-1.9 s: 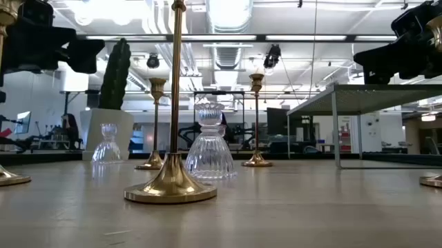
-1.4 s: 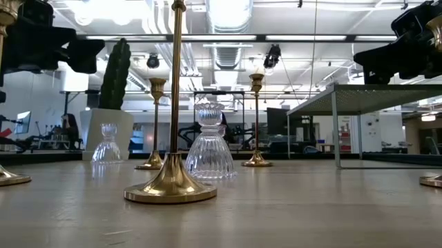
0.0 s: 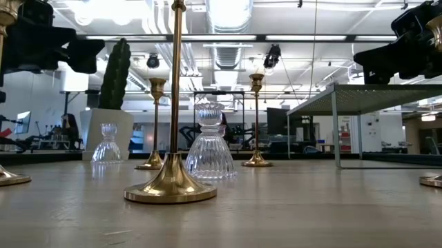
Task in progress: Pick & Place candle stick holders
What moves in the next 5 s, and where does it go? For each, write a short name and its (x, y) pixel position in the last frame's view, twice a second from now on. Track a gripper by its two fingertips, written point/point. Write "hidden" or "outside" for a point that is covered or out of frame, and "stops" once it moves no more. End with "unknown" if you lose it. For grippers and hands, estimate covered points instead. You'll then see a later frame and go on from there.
robot's right gripper: (355, 58)/(355, 58) (355, 58)/(355, 58) (354, 47)/(354, 47) outside outside outside outside outside outside outside outside

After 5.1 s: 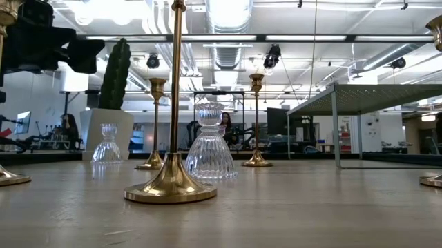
short brass candlestick holder: (439, 107) (439, 107) (439, 107) (439, 107) (439, 107) (423, 72) (386, 22) (350, 26) (350, 37) (364, 38) (350, 46)
robot's right gripper: outside outside outside outside (438, 103)/(441, 108) (427, 77)/(427, 77) outside (334, 19)/(335, 19) (344, 39)/(344, 39) (362, 34)/(362, 34) (344, 46)/(345, 46)

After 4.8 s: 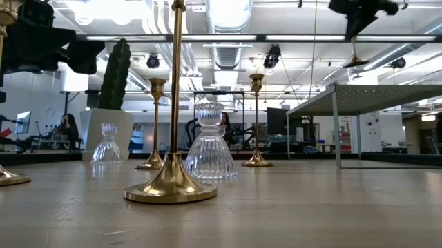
short brass candlestick holder: (353, 41) (344, 55) (340, 65) (340, 70) (339, 69) (336, 62) (338, 51) (343, 69) (349, 78) stops
robot's right gripper: (345, 41)/(346, 41) (335, 52)/(336, 52) (334, 63)/(334, 63) (336, 69)/(336, 69) (329, 66)/(329, 66) (317, 59)/(318, 59) (338, 50)/(339, 50) (341, 69)/(341, 69) (349, 79)/(349, 79) (348, 82)/(348, 82) (348, 83)/(348, 83)

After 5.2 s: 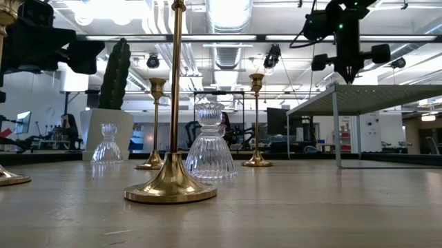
robot's right gripper: (349, 83)/(350, 83) (348, 82)/(351, 82) (340, 81)/(352, 79) (337, 80)/(358, 77) (342, 65)/(362, 64) (334, 41)/(349, 48) outside outside outside outside outside

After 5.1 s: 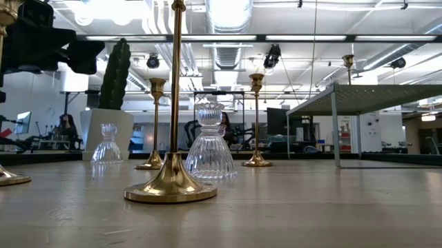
robot's right gripper: outside (191, 9)/(225, 35) (218, 5)/(253, 31) outside/(298, 26) (276, 21)/(299, 36) outside/(313, 4) outside outside outside outside (157, 37)/(185, 69)

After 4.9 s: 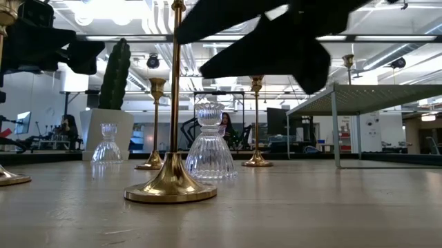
tall brass candlestick holder: (174, 103) (166, 103) (164, 96) (183, 70) (249, 42) (316, 14) (335, 30) (352, 44) (361, 52) (369, 58) (374, 60)
robot's right gripper: (178, 41)/(200, 70) (156, 42)/(177, 60) (166, 49)/(168, 51) (189, 21)/(189, 21) outside (315, 4)/(315, 4) (335, 36)/(336, 36) (350, 40)/(350, 40) (359, 49)/(359, 49) (368, 60)/(368, 60) (370, 57)/(370, 57)

